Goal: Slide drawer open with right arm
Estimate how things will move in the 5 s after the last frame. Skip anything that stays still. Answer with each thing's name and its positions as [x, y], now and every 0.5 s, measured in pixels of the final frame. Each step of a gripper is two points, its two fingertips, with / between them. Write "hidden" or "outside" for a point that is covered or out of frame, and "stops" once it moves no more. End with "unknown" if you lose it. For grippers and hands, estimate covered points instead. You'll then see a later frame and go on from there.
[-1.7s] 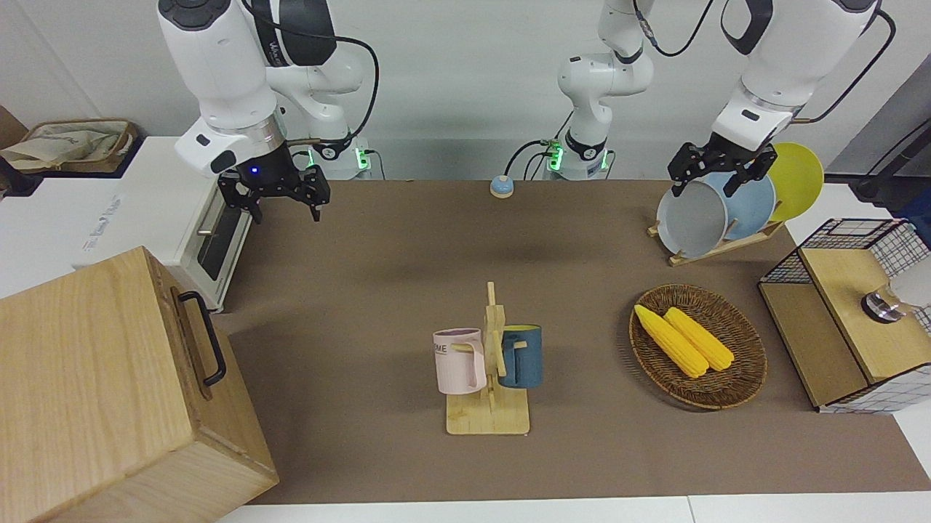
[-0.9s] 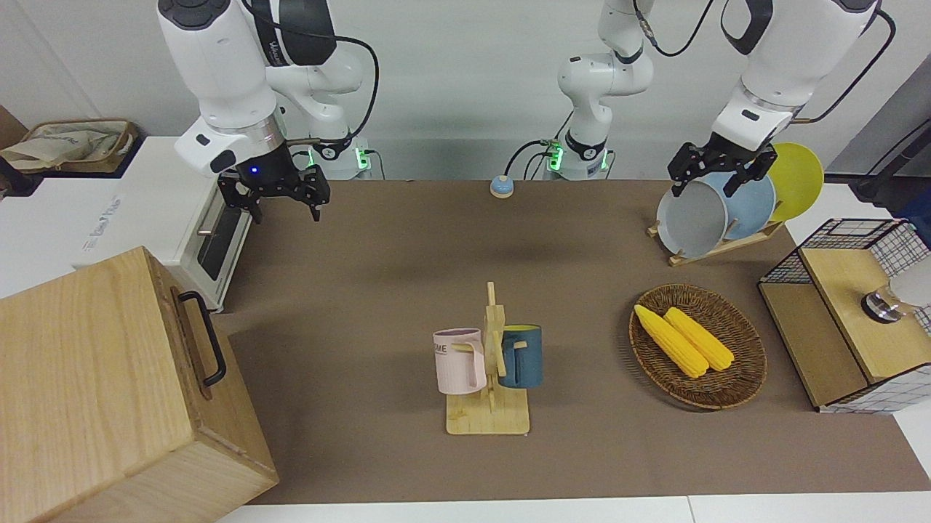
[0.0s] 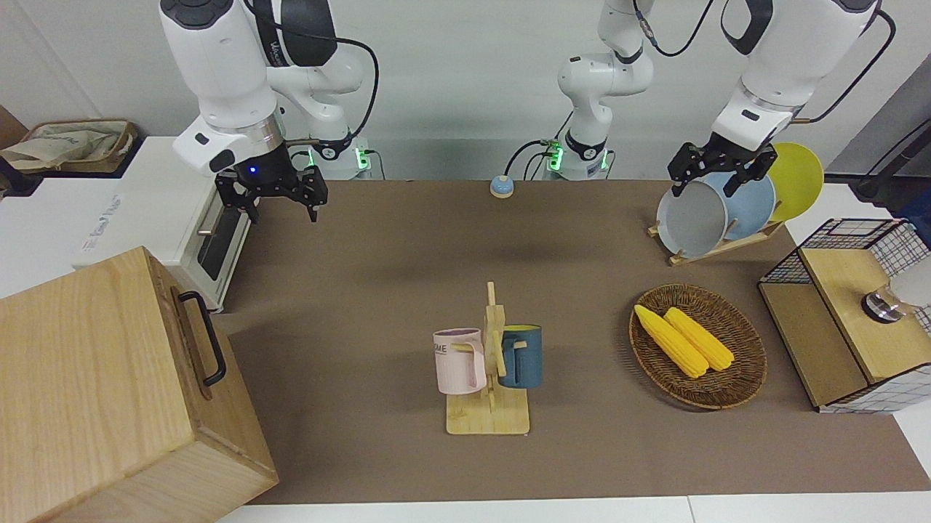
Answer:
wooden drawer with black handle: [111, 392] [111, 392] [111, 392] [111, 392] [111, 392] [111, 392] [111, 392] [111, 392] [111, 392] [126, 385] [175, 363]
robot's right gripper: [259, 220]/[313, 218] [263, 214]/[319, 217] [264, 206]/[320, 220] [255, 229]/[302, 248] [247, 268]/[279, 288] [216, 306]/[241, 324] [207, 320]/[227, 339] [194, 331]/[209, 344] [197, 339]/[202, 343] [210, 334]/[215, 338] [264, 310]/[268, 315]

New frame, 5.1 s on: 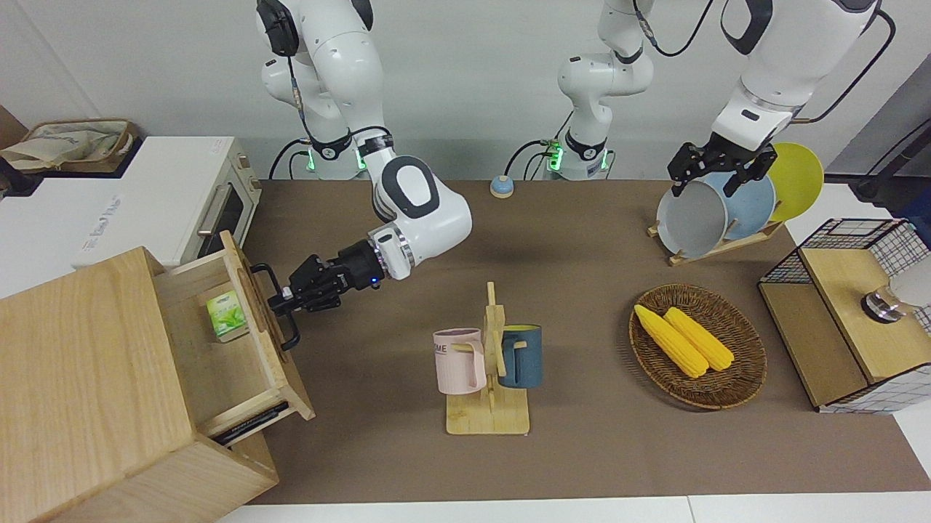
wooden drawer with black handle: [183, 359] [228, 337] [250, 327] [255, 324] stops
small green packet: [227, 315] [278, 293] [302, 282] [306, 280] stops
robot's right gripper: [272, 306]/[276, 311] [322, 283]/[325, 288] [349, 269]/[351, 275] [349, 270]/[351, 275] [357, 267]/[359, 273] [358, 263]/[362, 274] [361, 247]/[370, 277] [368, 245]/[378, 275] [404, 227]/[425, 254] [385, 198]/[424, 221] [339, 175]/[391, 192]

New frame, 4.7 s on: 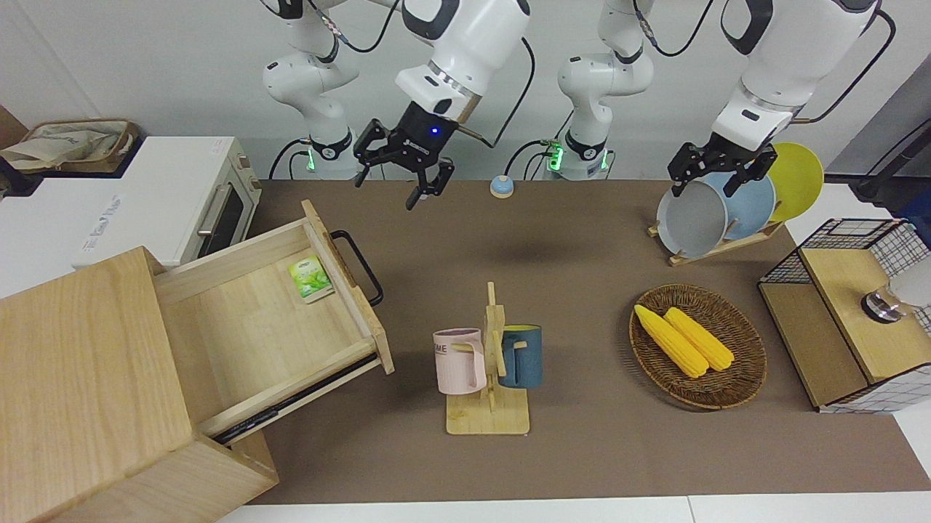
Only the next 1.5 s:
robot's right gripper: [359, 185]/[406, 206] [322, 178]/[377, 189] [271, 193]/[326, 194] [251, 211]/[304, 207]

